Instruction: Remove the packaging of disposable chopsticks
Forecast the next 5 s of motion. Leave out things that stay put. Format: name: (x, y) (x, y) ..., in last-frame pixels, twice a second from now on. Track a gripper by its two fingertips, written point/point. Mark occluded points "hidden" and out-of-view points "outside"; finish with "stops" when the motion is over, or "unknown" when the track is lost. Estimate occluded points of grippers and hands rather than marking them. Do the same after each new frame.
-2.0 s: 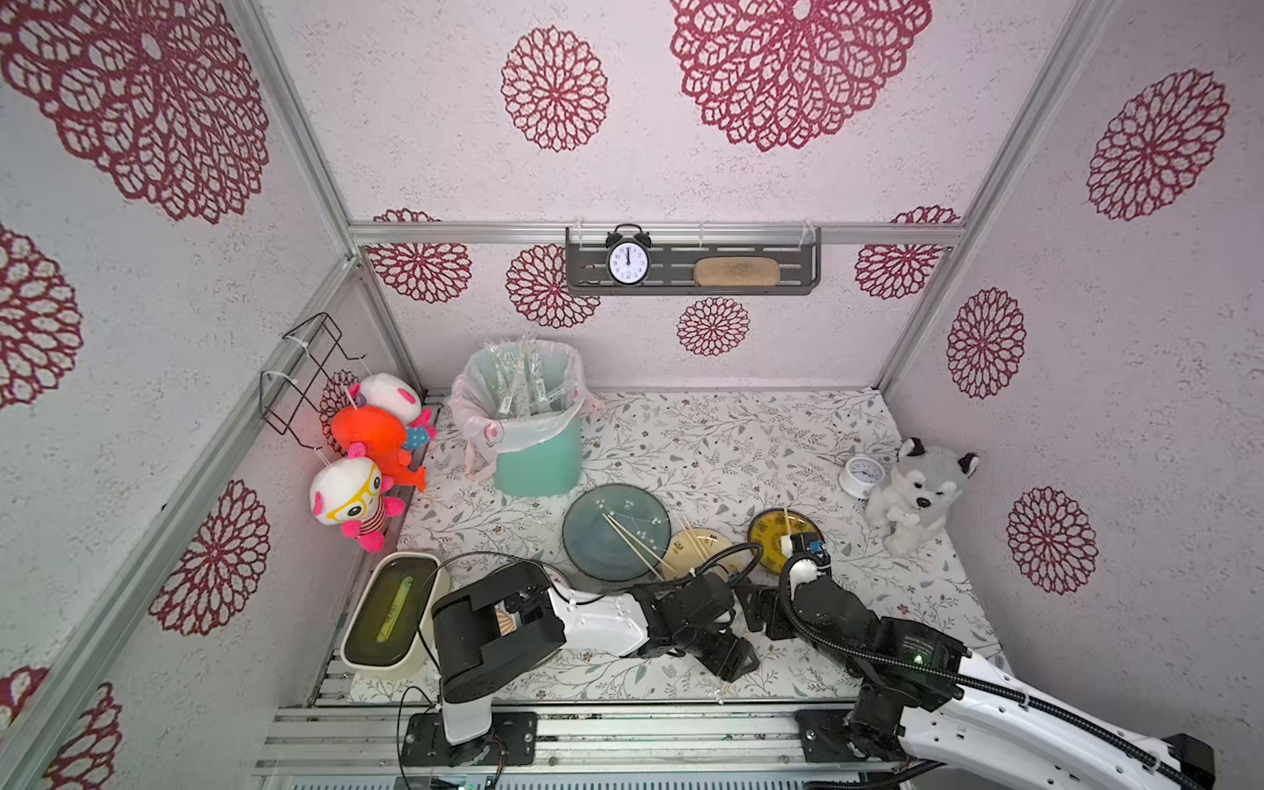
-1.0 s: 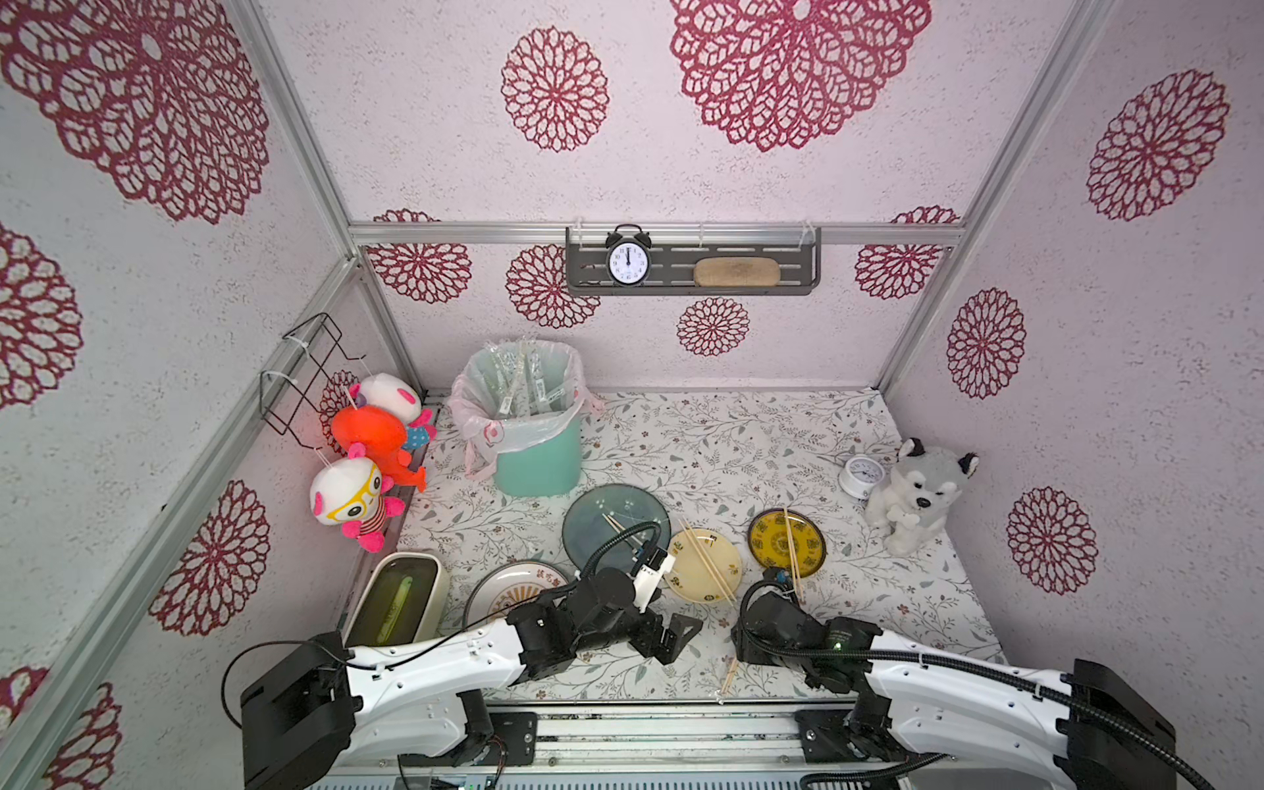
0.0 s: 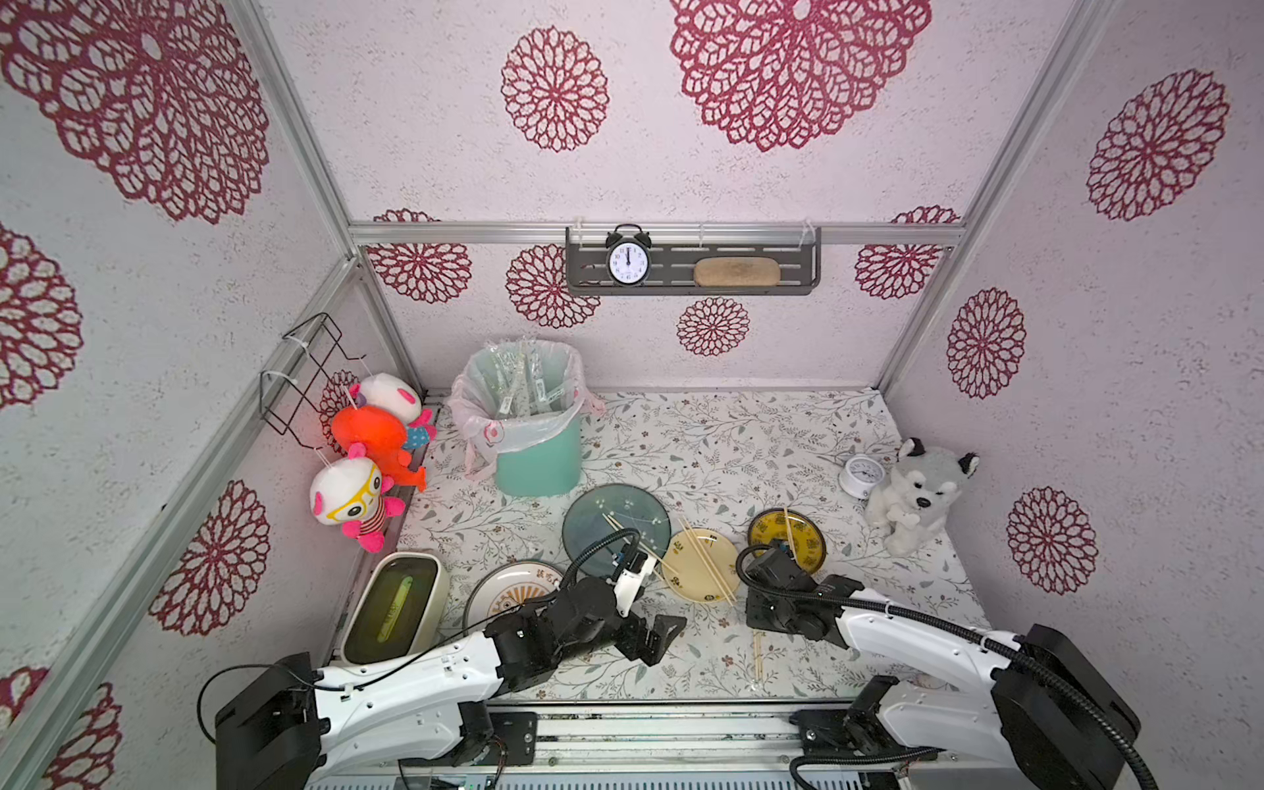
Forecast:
wooden disposable chopsticks: (756, 642) (758, 642) (758, 642) (760, 636) (739, 541) (652, 521) stops
clear plastic chopstick wrapper: (756, 640) (758, 640) (758, 640) (760, 634) (739, 535) (650, 515) stops
robot's left gripper: (644, 592)/(684, 621) (644, 592)/(684, 622) (636, 597)/(675, 628) (639, 581)/(679, 611) (640, 516)/(675, 550) (642, 475)/(677, 517) (647, 492)/(654, 502) (662, 493)/(663, 495) (651, 478)/(652, 480) (651, 489)/(652, 492) (646, 482)/(651, 505)
robot's right gripper: (750, 610)/(765, 612) (753, 633)/(768, 633) (749, 624)/(753, 624) (755, 615)/(757, 615) (739, 549)/(741, 548) (664, 537)/(665, 536) (657, 545)/(658, 543) (659, 553)/(663, 540) (663, 578)/(668, 560) (651, 567)/(653, 559) (652, 570)/(652, 568)

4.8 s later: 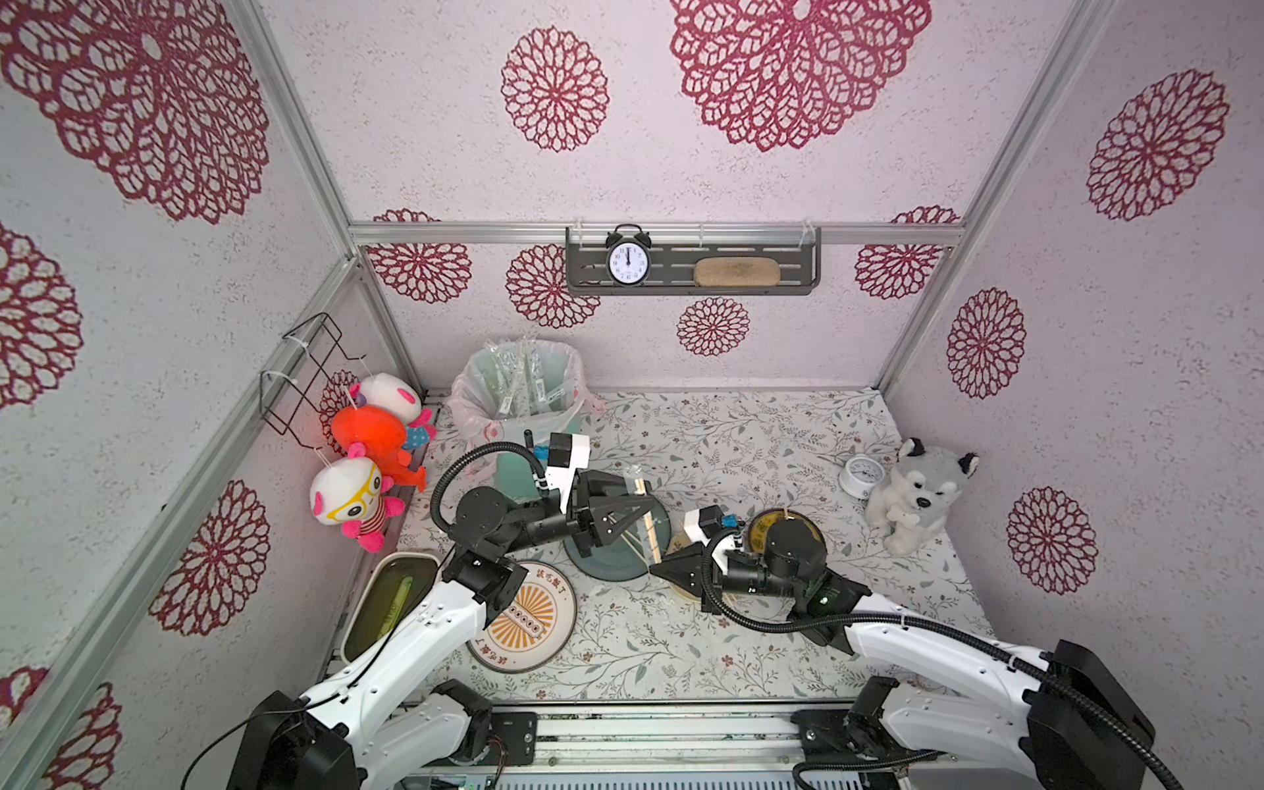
wooden disposable chopsticks: (648, 525) (650, 525) (657, 542) (660, 557) (667, 557) (681, 548) (688, 535) (691, 533) (691, 514) (736, 502) (728, 501)
clear plastic chopstick wrapper: (646, 519) (650, 521) (656, 536) (658, 551) (665, 553) (681, 548) (688, 535) (691, 533) (691, 515) (732, 506) (725, 505)
robot's left gripper: (649, 485)/(652, 501) (654, 488)/(655, 493) (663, 510)/(664, 514) (665, 527)/(666, 530) (675, 533)/(676, 537) (698, 534)/(699, 538) (699, 513)/(700, 517) (705, 513)/(707, 516) (702, 538)/(704, 546) (681, 550)/(687, 572) (679, 505)/(687, 549)
robot's right gripper: (651, 567)/(651, 565) (652, 573)/(653, 571) (659, 586)/(659, 584) (663, 600)/(663, 598) (669, 599)/(670, 597) (677, 594)/(678, 592) (684, 571)/(685, 569) (688, 569)/(689, 568) (692, 547)/(692, 545) (702, 522)/(702, 519) (690, 537)/(690, 535)

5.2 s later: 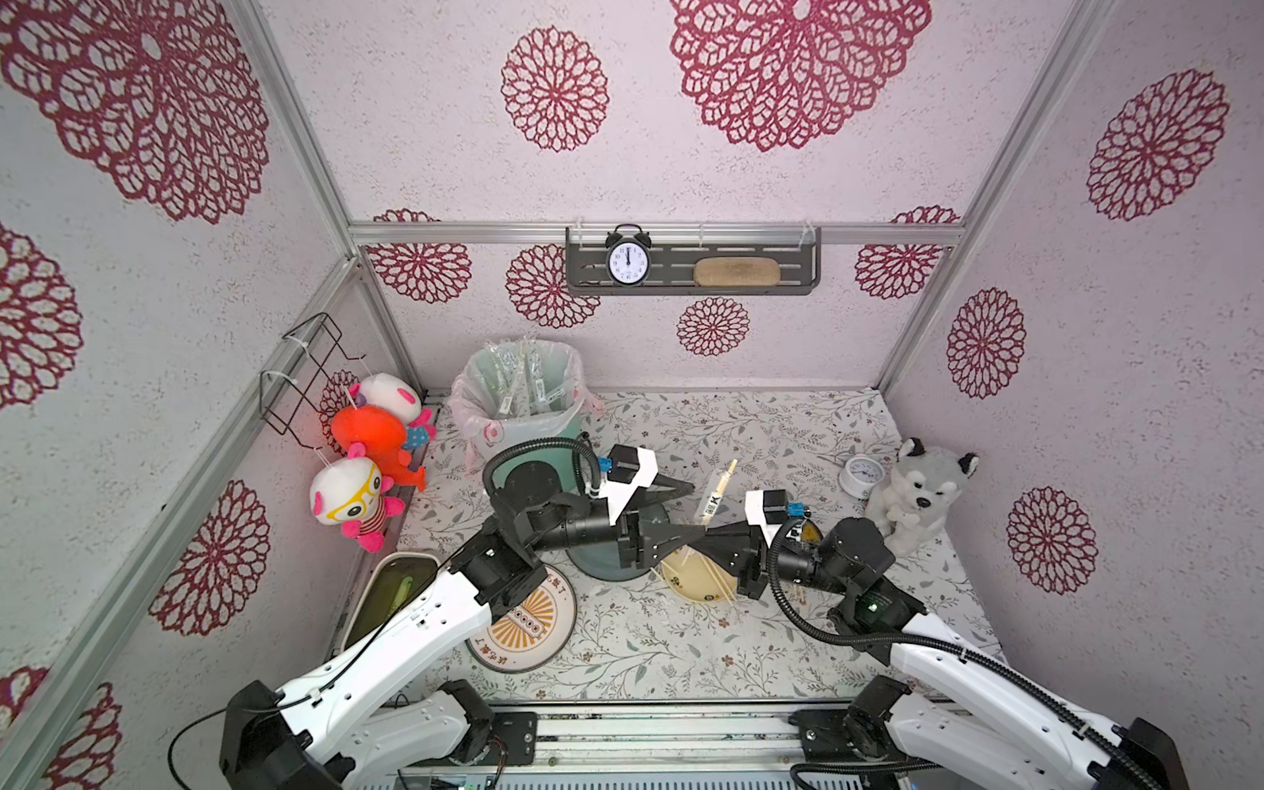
wooden disposable chopsticks: (713, 500) (704, 505) (698, 510) (696, 517) (695, 524) (693, 529) (689, 533) (684, 537) (676, 545) (669, 553) (668, 554)
clear plastic chopstick wrapper: (711, 504) (702, 509) (696, 514) (694, 521) (693, 528) (691, 534) (687, 539) (682, 545) (674, 553) (667, 561) (666, 563)
robot's left gripper: (693, 488)/(703, 530) (713, 466)/(723, 501) (712, 522)/(714, 531) (697, 524)/(704, 550) (713, 509)/(714, 511) (707, 532)/(707, 535) (701, 567)/(702, 570) (693, 567)/(694, 570) (680, 561)/(680, 564) (674, 586)/(675, 589) (671, 589)/(672, 592)
robot's right gripper: (688, 540)/(688, 538) (677, 544)/(677, 542) (681, 547)/(682, 545) (680, 554)/(681, 552) (675, 563)/(676, 561) (679, 580)/(679, 578) (680, 578)/(680, 576) (671, 580)/(671, 578) (684, 584)/(693, 539) (669, 533)/(677, 504) (665, 546)/(669, 523)

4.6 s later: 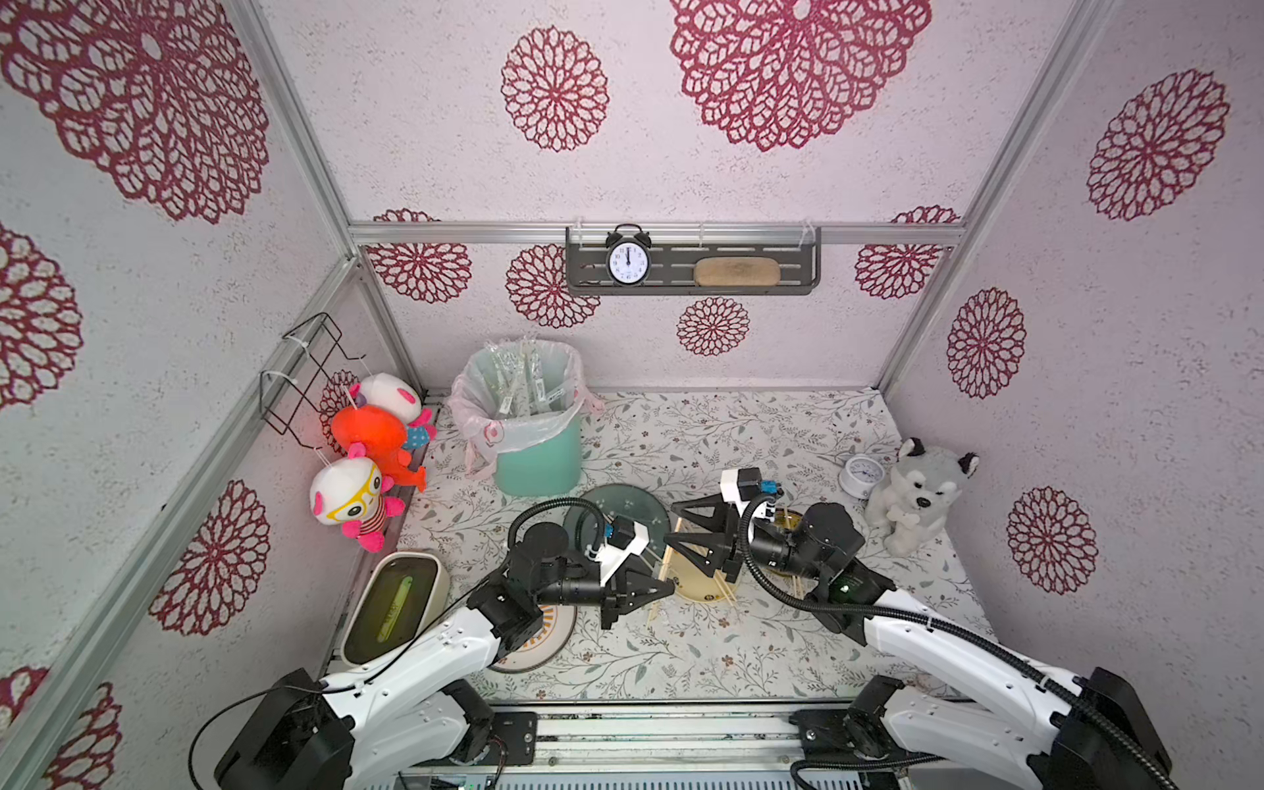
wooden disposable chopsticks: (668, 555) (668, 553) (669, 551) (671, 551) (678, 540) (681, 531) (685, 523) (699, 498) (683, 505) (592, 545) (539, 545)
clear plastic chopstick wrapper: (666, 563) (666, 563) (666, 563) (666, 563) (669, 561) (664, 565) (666, 563) (658, 561) (605, 530) (510, 438) (505, 434)
robot's left gripper: (673, 588)/(673, 592) (672, 589)/(672, 592) (672, 587)/(673, 590) (672, 581)/(673, 587) (677, 580)/(678, 585) (668, 586)/(669, 589) (670, 580)/(671, 583) (668, 597)/(668, 599) (603, 515)/(604, 516) (520, 425)/(522, 426) (502, 429)/(504, 429)
robot's right gripper: (665, 535)/(672, 507) (665, 547)/(668, 525) (664, 544)/(664, 540) (667, 541)/(668, 539) (678, 525)/(678, 523) (685, 507)/(686, 505) (691, 496)/(691, 495) (713, 471)/(713, 469) (710, 471)/(711, 469) (582, 534)/(582, 532) (528, 526)/(529, 524)

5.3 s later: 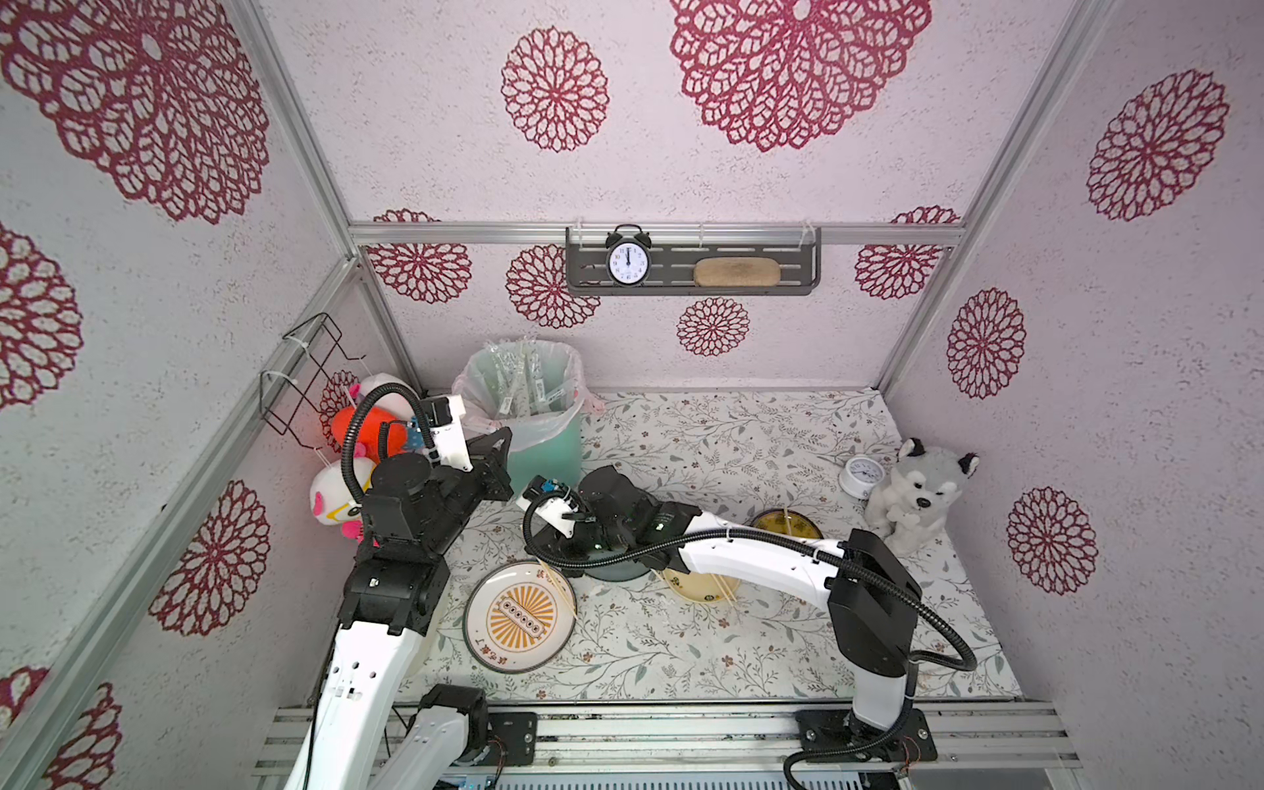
wooden disposable chopsticks: (539, 549) (527, 561) (520, 570) (525, 581) (530, 582) (527, 586) (512, 591) (503, 605) stops
clear plastic chopstick wrapper: (508, 434) (512, 434) (516, 433) (517, 433) (521, 433) (521, 433) (520, 433) (518, 428) (521, 392) (528, 377) (533, 387)
robot's left gripper: (507, 431)/(508, 431) (511, 432)/(513, 432) (515, 431)/(516, 431) (517, 431)/(518, 431) (520, 432)/(522, 432) (521, 432)/(522, 432) (519, 432)/(520, 432) (516, 430)/(517, 430) (515, 394)/(516, 393) (522, 350)/(523, 349) (520, 399)/(539, 395)
robot's right gripper: (526, 547)/(527, 545) (513, 539)/(514, 538) (502, 533)/(503, 532) (508, 542)/(509, 541) (513, 544)/(514, 543) (517, 549)/(519, 548) (518, 551)/(522, 549) (524, 554)/(530, 552) (542, 552)/(551, 543) (589, 562)/(599, 550) (606, 563)/(616, 551)

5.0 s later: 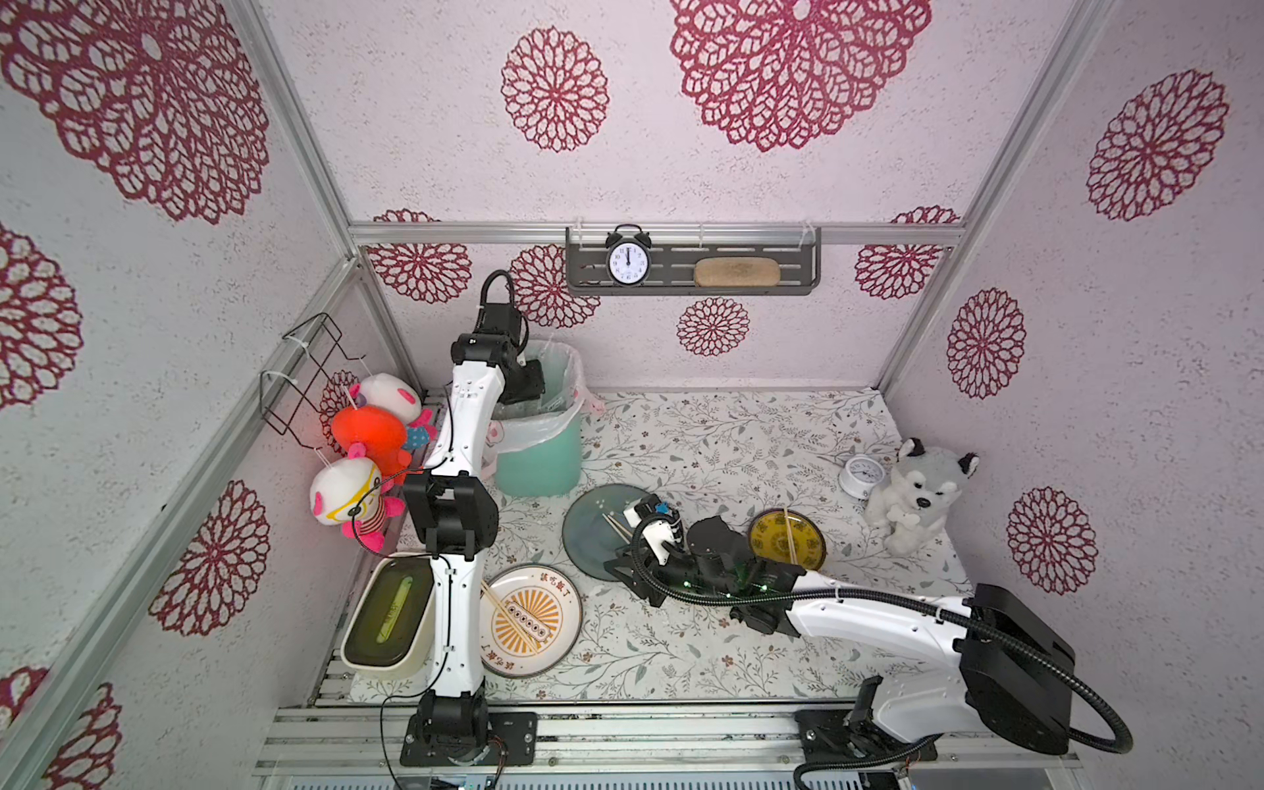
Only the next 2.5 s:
robot's left gripper: (523, 395)/(537, 392) (469, 338)/(524, 328) (459, 436)/(520, 429) (447, 515)/(503, 504) (428, 508)/(478, 494) (434, 485)/(483, 473)
robot's right gripper: (605, 564)/(615, 552) (606, 562)/(616, 549) (682, 473)/(719, 456) (804, 486)/(858, 489) (818, 513)/(869, 520) (821, 499)/(872, 508)

